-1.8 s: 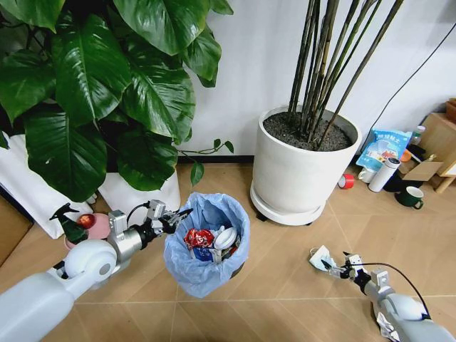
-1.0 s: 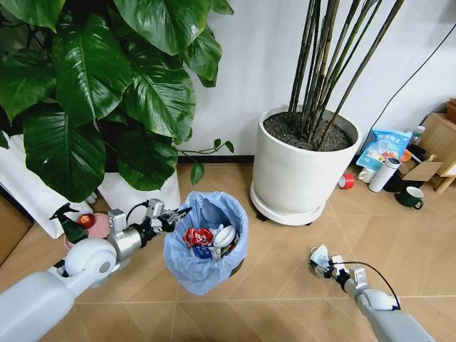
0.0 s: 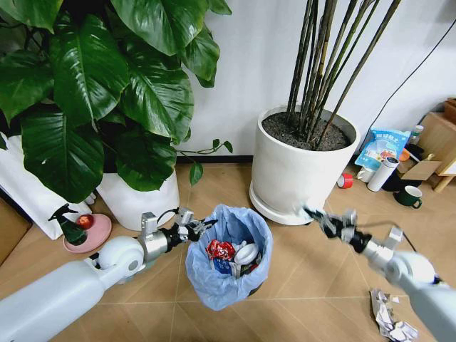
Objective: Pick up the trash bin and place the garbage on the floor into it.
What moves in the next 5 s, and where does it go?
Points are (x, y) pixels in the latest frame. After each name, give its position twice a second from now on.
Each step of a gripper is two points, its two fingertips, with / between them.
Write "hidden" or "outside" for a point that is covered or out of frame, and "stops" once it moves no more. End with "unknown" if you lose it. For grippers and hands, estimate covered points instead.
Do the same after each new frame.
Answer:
trash bin with blue liner: (229, 256) (233, 258) (237, 260) (239, 261) (236, 260) (229, 256) (222, 252) stops
light blue face mask: (306, 212) (282, 216) (259, 221) (239, 229) (238, 249) (233, 258) (226, 254) stops
crumpled paper packaging: (390, 317) (390, 317) (390, 317) (390, 317) (390, 317) (390, 317) (390, 317) (390, 317) (389, 317) (385, 317) (378, 320)
robot's left gripper: (215, 222)/(215, 222) (220, 227)/(220, 227) (225, 228)/(225, 228) (226, 225)/(226, 226) (224, 227)/(224, 227) (215, 222)/(215, 222) (207, 215)/(207, 215) stops
robot's right gripper: (306, 210)/(306, 210) (255, 212)/(255, 212) (249, 229)/(249, 231) (242, 221)/(242, 236) (247, 218)/(250, 246) (283, 180)/(271, 196) (360, 226)/(336, 229) (412, 306)/(382, 306) (413, 319)/(383, 317) (395, 321)/(381, 320) (385, 323)/(385, 323)

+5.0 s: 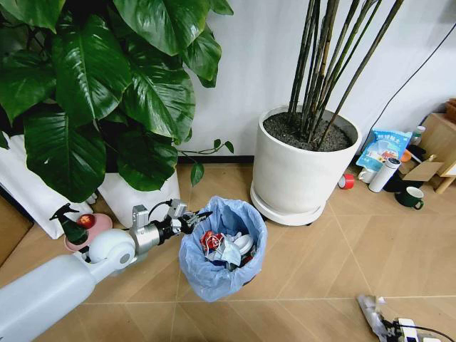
trash bin with blue liner: (223, 249) (224, 248) (233, 250) (242, 251) (251, 252) (255, 250) (256, 248) (256, 249) (245, 251) (201, 244) (157, 237)
light blue face mask: (228, 251) (229, 251) (237, 254) (245, 256) (253, 258) (257, 256) (259, 254) (256, 256) (243, 256) (200, 248) (156, 240)
crumpled paper packaging: (378, 320) (375, 316) (359, 276) (343, 237) (310, 202) (271, 209) (262, 227) (257, 227) (238, 223) (192, 218) (145, 214)
robot's left gripper: (210, 213)/(210, 213) (210, 214)/(210, 214) (213, 216)/(213, 216) (221, 225)/(221, 225) (239, 218)/(239, 218) (242, 216)/(243, 216) (246, 213)/(246, 213) (245, 216)/(245, 217) (239, 216)/(239, 216) (210, 208)/(210, 208) (140, 217)/(140, 217)
robot's right gripper: (385, 323)/(385, 323) (382, 315)/(382, 315) (375, 300)/(375, 300) (362, 245)/(362, 245) (337, 205)/(337, 205) (277, 206)/(277, 206) (268, 226)/(268, 226) (274, 218)/(270, 224) (283, 209)/(273, 228) (317, 185)/(301, 198) (368, 204)/(345, 208)

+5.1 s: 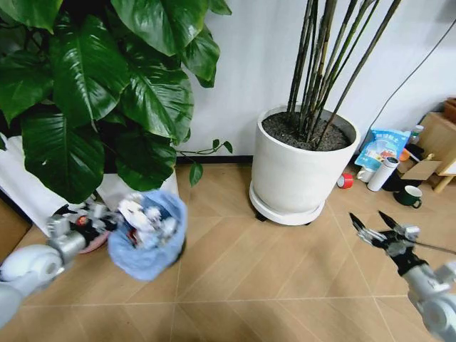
trash bin with blue liner: (148, 235) (127, 242) (113, 249) (120, 250) (123, 248) (123, 245) (125, 244) (126, 241) (128, 239) (130, 238) (131, 237)
light blue face mask: (147, 238) (128, 245) (116, 253) (124, 254) (127, 252) (127, 249) (129, 248) (130, 246) (131, 245) (132, 244) (134, 242)
crumpled paper packaging: (136, 213) (108, 221) (89, 229) (96, 230) (98, 227) (100, 225) (102, 223) (103, 221) (105, 219) (107, 218) (108, 217)
robot's left gripper: (132, 211)/(132, 211) (91, 212)/(91, 212) (86, 228)/(86, 228) (96, 230)/(96, 230) (97, 227)/(97, 227) (96, 223)/(96, 223) (99, 222)/(99, 222) (100, 220)/(100, 220) (101, 217)/(101, 217) (103, 216)/(103, 216) (104, 215)/(104, 215)
robot's right gripper: (376, 211)/(352, 213) (392, 265)/(364, 263) (391, 269)/(364, 267) (386, 267)/(360, 267) (386, 268)/(360, 268) (388, 269)/(361, 269) (389, 269)/(362, 270) (391, 267)/(363, 269) (390, 267)/(362, 269) (389, 265)/(361, 268) (388, 263)/(360, 267)

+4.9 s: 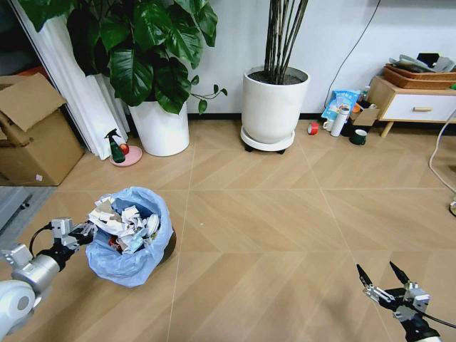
robot's left gripper: (104, 215)/(104, 215) (105, 215)/(105, 215) (103, 213)/(103, 213) (102, 213)/(102, 213) (102, 213)/(102, 213) (104, 218)/(105, 218) (104, 223)/(104, 223) (104, 224)/(104, 224) (101, 222)/(112, 220) (76, 201)/(101, 198) (102, 195)/(128, 195)
robot's right gripper: (388, 264)/(360, 267) (389, 263)/(361, 266) (388, 261)/(360, 266) (387, 259)/(360, 264) (387, 258)/(359, 262) (387, 257)/(359, 261) (385, 262)/(358, 268) (384, 261)/(357, 267) (384, 258)/(357, 265) (389, 243)/(360, 248) (363, 223)/(334, 227)

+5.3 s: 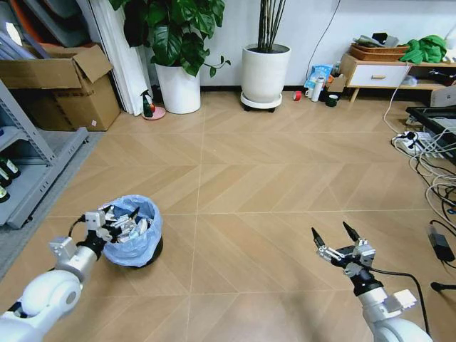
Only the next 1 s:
robot's left gripper: (112, 207)/(137, 208) (120, 211)/(145, 213) (120, 211)/(145, 213)

